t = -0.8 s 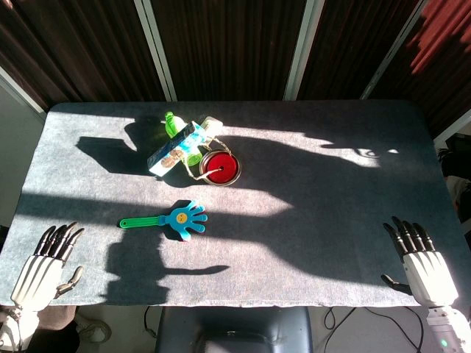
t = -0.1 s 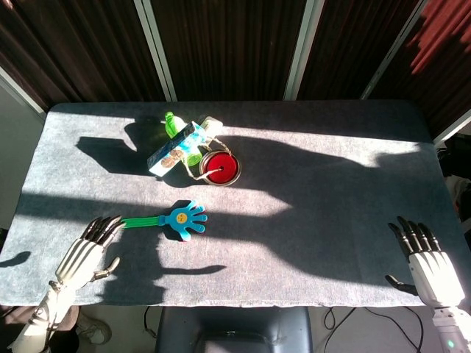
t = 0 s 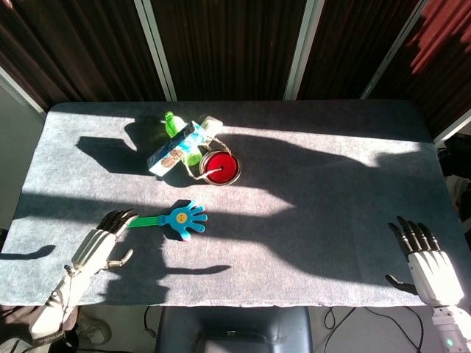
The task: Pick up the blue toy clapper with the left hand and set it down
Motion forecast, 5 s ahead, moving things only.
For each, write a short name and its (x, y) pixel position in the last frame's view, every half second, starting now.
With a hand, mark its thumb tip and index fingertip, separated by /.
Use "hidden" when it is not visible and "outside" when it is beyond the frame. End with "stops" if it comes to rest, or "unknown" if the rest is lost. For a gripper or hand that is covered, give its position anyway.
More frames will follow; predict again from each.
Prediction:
blue hand-shaped toy clapper: (171, 220) (171, 220) (171, 220) (170, 220) (171, 219) (173, 211) (121, 177) (136, 190) (154, 205) (130, 191) (170, 216)
left robot hand: (132, 251)/(137, 215) (147, 239)/(148, 202) (157, 231)/(156, 194) (158, 229)/(157, 194) (159, 227)/(159, 196) (161, 223)/(163, 205) (125, 193)/(129, 189) (133, 204)/(137, 196) (144, 219)/(150, 206) (129, 208)/(137, 201) (156, 225)/(160, 210)

